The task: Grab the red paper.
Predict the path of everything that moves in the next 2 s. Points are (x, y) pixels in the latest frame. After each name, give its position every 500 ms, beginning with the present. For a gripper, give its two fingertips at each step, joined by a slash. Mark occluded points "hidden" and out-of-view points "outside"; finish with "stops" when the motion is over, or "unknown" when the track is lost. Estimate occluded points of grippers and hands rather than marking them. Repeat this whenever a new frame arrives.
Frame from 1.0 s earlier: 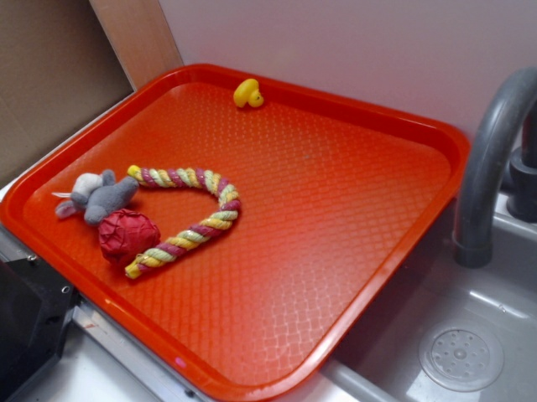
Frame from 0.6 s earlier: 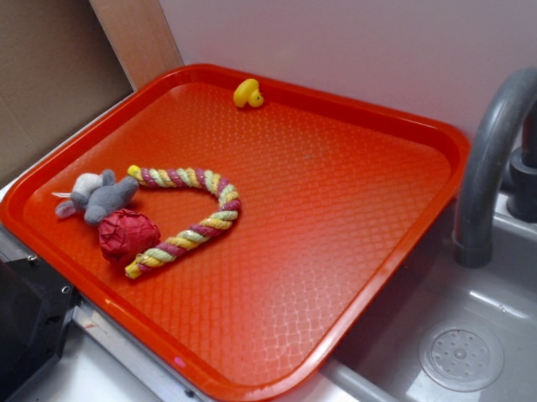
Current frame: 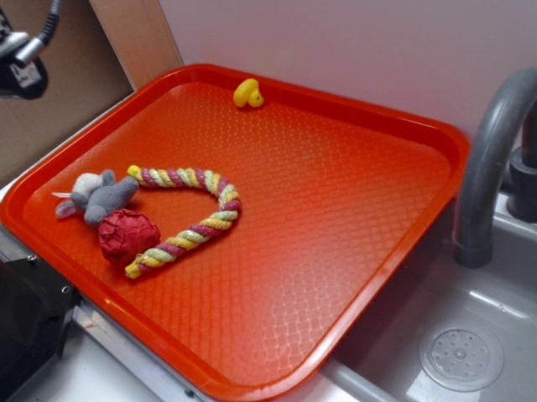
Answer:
robot's right gripper: outside/(29, 86) (39, 150)/(97, 156) (81, 201)/(140, 211) (110, 224)/(167, 237) (120, 236)/(165, 249)

